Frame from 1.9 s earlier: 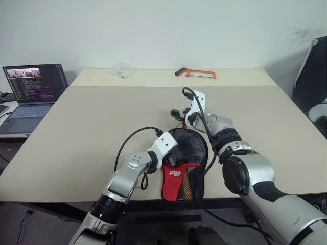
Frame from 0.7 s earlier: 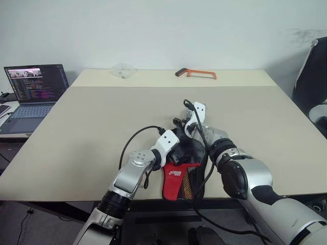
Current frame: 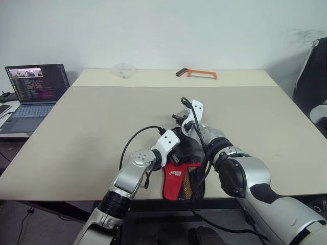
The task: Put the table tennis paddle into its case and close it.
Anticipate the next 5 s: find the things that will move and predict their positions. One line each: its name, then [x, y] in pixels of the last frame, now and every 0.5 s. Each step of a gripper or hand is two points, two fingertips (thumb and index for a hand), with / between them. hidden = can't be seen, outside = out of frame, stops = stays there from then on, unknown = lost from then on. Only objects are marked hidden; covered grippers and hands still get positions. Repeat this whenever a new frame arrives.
blue plush zipper charm: [189, 113] [195, 113] [201, 113] [211, 118] [210, 121] [209, 121] [211, 121] [210, 120] [207, 116] [203, 114] [202, 113]
white handheld controller: hidden hidden [1, 156] hidden hidden hidden [8, 163] [3, 150] [12, 136] [23, 126] [20, 126]
left gripper: [190, 158]/[186, 150] [192, 158]/[188, 150] [195, 158]/[191, 150] [197, 159]/[193, 151] stops
right gripper: [176, 121]/[180, 119] [184, 122]/[187, 120] [200, 126]/[202, 124] [219, 138]/[221, 136] [221, 157]/[223, 154] [214, 145]/[221, 132] [211, 133]/[219, 118] [202, 128]/[211, 115] [200, 123]/[209, 111] [197, 120]/[206, 111] [197, 123]/[202, 119]
human hand: outside [0, 143]/[5, 146] [0, 159]/[19, 163] [0, 190]/[9, 193] outside [0, 166]/[17, 169] [0, 159]/[35, 166] [0, 149]/[26, 154] [0, 128]/[35, 140] [4, 108]/[44, 132] [6, 113]/[42, 132]

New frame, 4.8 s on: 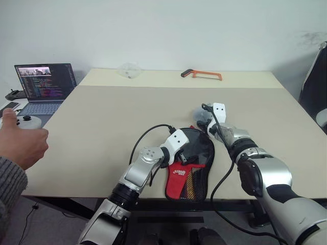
red and black paddle case: [190, 163] [189, 163] [192, 164] [197, 166] [195, 166] [192, 166] [190, 166] [193, 167] [193, 167] [190, 166] [176, 168]
blue plush zipper charm: [203, 114] [201, 112] [209, 118] [224, 127] [225, 127] [221, 122] [220, 122] [228, 122] [223, 121] [218, 121] [220, 120]
white handheld controller: [26, 125] [12, 127] hidden hidden hidden hidden hidden hidden hidden hidden hidden
left gripper: [198, 159]/[194, 151] [198, 159]/[194, 151] [202, 160]/[197, 152] [206, 163]/[202, 154] [203, 163]/[198, 153] [191, 161]/[187, 150] [173, 162]/[165, 144] [163, 167]/[156, 149] stops
right gripper: [197, 123]/[203, 119] [198, 122]/[201, 119] [208, 129]/[210, 127] [220, 139]/[222, 136] [216, 138]/[218, 134] [207, 134]/[211, 124] [219, 136]/[228, 125] [205, 141]/[213, 132] [210, 145]/[216, 137] [209, 141]/[214, 136] [184, 137]/[186, 132]
human hand: [9, 109]/[46, 131] [2, 120]/[35, 132] [0, 155]/[21, 162] [0, 177]/[16, 181] outside outside outside outside outside outside outside

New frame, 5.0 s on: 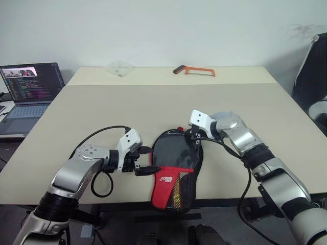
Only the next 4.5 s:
blue plush zipper charm: [220, 120] hidden [221, 128] [219, 128] [218, 129] [227, 135] [234, 158] [237, 197] [233, 232] [225, 179]
left gripper: [161, 168]/[154, 151] [171, 168]/[164, 149] [180, 164]/[173, 147] [187, 162]/[179, 145] [190, 163]/[182, 146] [192, 164]/[184, 148] [194, 164]/[186, 148] [196, 165]/[188, 149] [196, 165]/[189, 149] [185, 174]/[182, 156]
right gripper: [184, 137]/[186, 132] [180, 135]/[182, 127] [187, 114]/[195, 103] [204, 111]/[217, 103] [210, 124]/[220, 120] [220, 133]/[228, 129] [232, 158]/[236, 151] [240, 201]/[240, 189] [238, 240]/[236, 224] [222, 181]/[222, 168]
human hand: outside outside outside [0, 168]/[3, 173] [0, 160]/[13, 166] [0, 170]/[11, 176] outside outside outside outside

